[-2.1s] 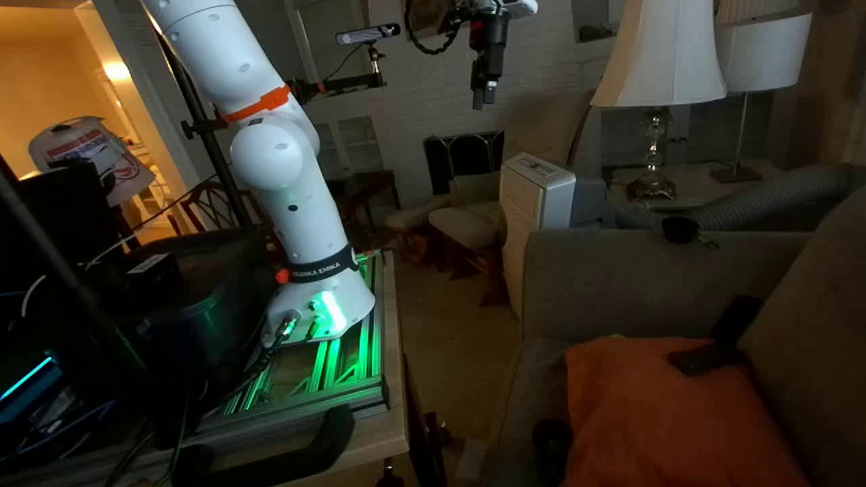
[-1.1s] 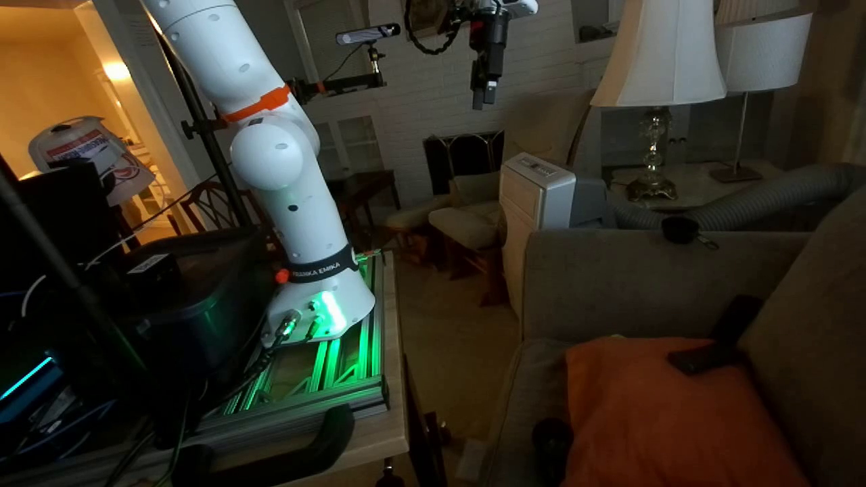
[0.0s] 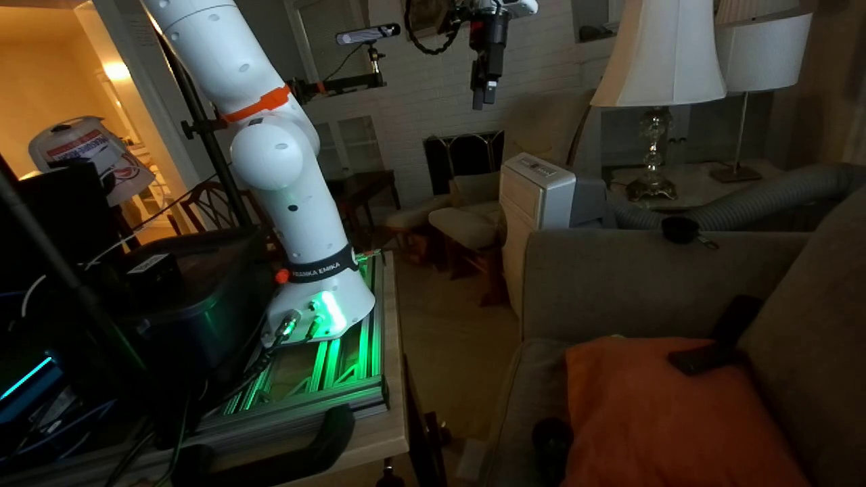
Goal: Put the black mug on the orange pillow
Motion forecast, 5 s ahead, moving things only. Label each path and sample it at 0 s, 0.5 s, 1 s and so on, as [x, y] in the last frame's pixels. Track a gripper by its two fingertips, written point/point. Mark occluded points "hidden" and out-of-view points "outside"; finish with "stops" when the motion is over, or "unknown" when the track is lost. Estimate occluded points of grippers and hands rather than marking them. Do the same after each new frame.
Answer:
gripper: [490, 103]/[478, 109] [489, 109]/[479, 114] [494, 159]/[486, 157] [487, 220]/[482, 213] [481, 231]/[479, 225] [493, 259]/[491, 247] [496, 334]/[503, 318] [501, 351]/[513, 336] [507, 369]/[525, 355] [465, 405]/[497, 395] [468, 473]/[500, 455]

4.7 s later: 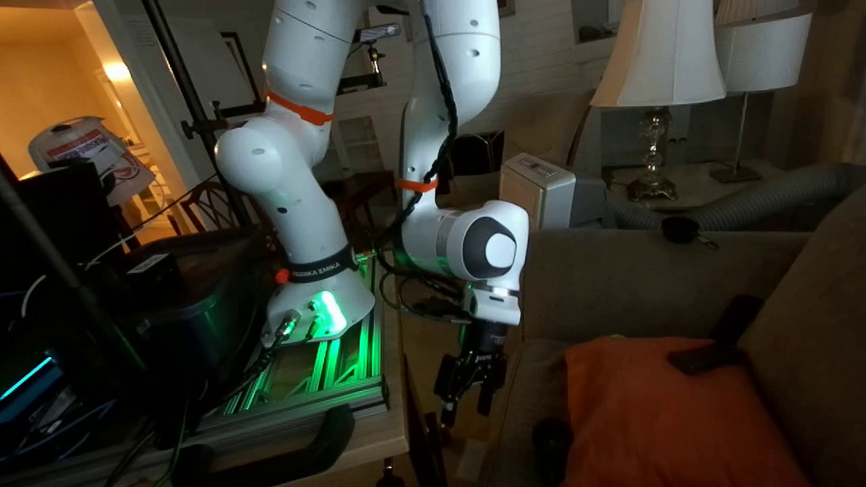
gripper: [450, 423]/[482, 412] outside/[509, 469] outside/[512, 466] [529, 481]/[556, 453] [539, 456]/[556, 427] [522, 467]/[539, 438] [525, 474]/[541, 446] [543, 470]/[557, 443] [536, 472]/[553, 446] [539, 474]/[551, 461] [542, 469]/[547, 464]

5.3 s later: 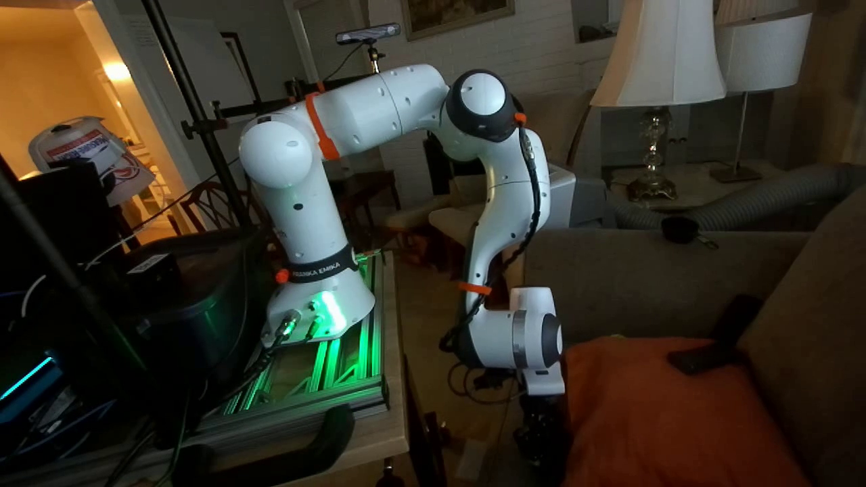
black mug: [552, 450] [552, 450] [552, 450] [552, 450] [551, 452] [551, 453] [547, 453] [538, 447] [595, 426] [656, 388] [680, 363]
gripper: [539, 472]/[548, 464] [532, 469]/[557, 450] [528, 450]/[554, 425] [523, 438]/[544, 411] [542, 433]/[555, 402] [548, 434]/[554, 411] [551, 434]/[552, 429] [542, 433]/[543, 430] [590, 410]/[592, 407] [695, 375]/[699, 372] [699, 348]/[702, 346]

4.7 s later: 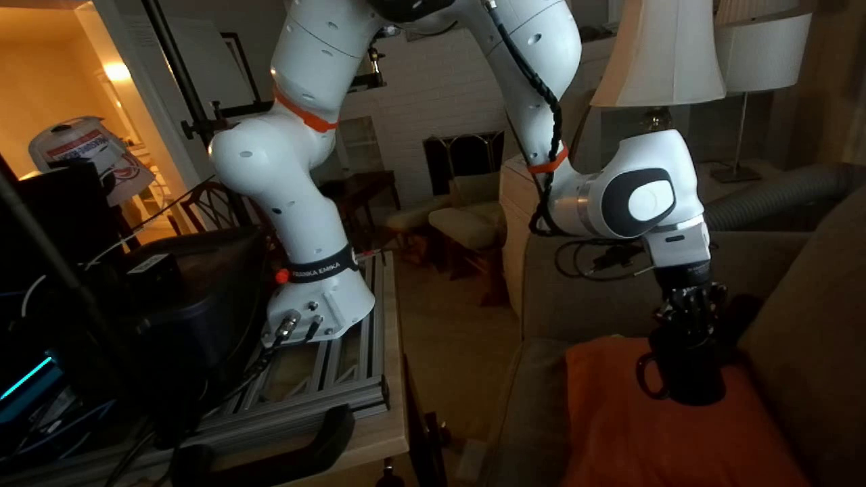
black mug: [685, 367] [675, 360] [666, 353] [660, 334] [655, 309] [628, 318] [624, 338] [631, 351] [642, 355] [636, 357] [632, 358]
gripper: [701, 352]/[705, 350] [698, 352]/[702, 350] [680, 341]/[684, 338] [675, 321]/[679, 319] [672, 296]/[675, 294] [642, 309]/[645, 308] [638, 328]/[641, 326] [648, 343]/[651, 341] [656, 345]/[660, 344] [649, 353]/[653, 351] [642, 356]/[659, 348]

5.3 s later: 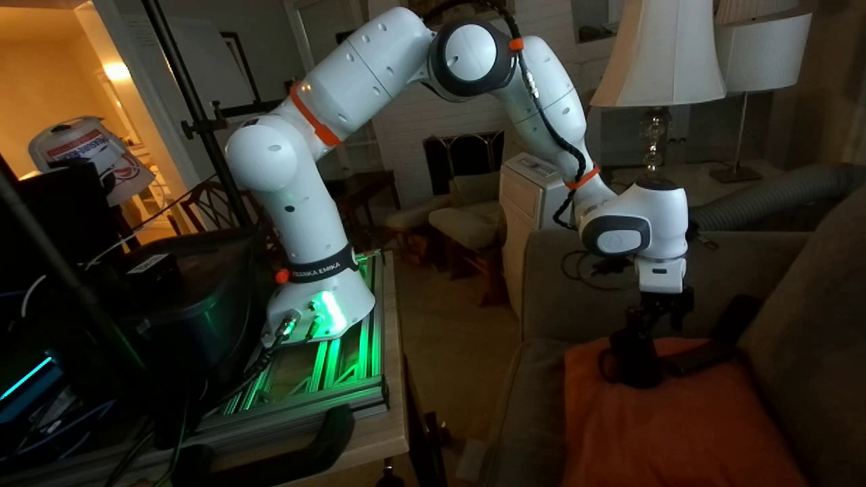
gripper: [646, 344]/[674, 330] [649, 300]/[677, 281] [670, 266]/[686, 241] [692, 250]/[694, 221] [699, 254]/[700, 224] [701, 251]/[703, 231] [709, 244]/[709, 242] [715, 242]/[716, 236] [707, 240]/[711, 216] [696, 240]/[701, 210] [697, 229]/[698, 208]

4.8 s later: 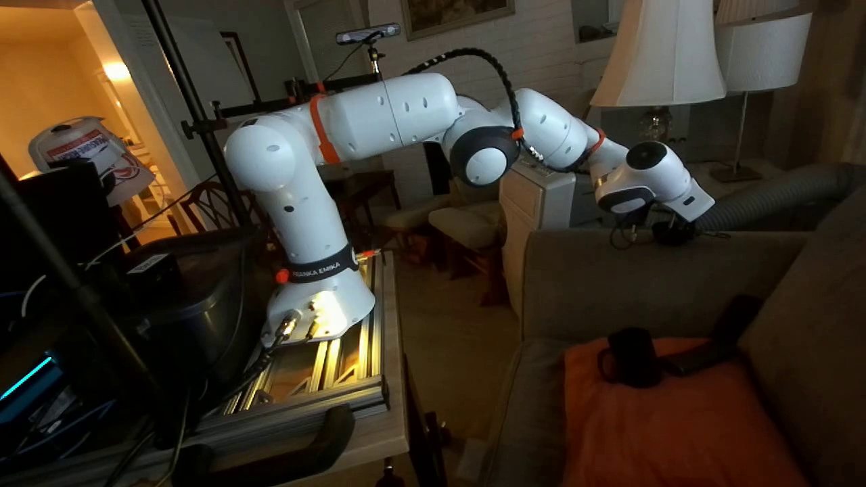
black measuring cup: [675, 233] [673, 233] [673, 233] [672, 231] [671, 232] [671, 233] [671, 234] [678, 247] [686, 246] [691, 271] [694, 285]
gripper: [696, 234]/[698, 206] [698, 226]/[699, 216] [709, 228]/[709, 228] [710, 231]/[710, 230] [668, 238]/[668, 228] [664, 250]/[658, 227] [668, 250]/[661, 227] [668, 260]/[664, 247] [671, 250]/[671, 250] stops

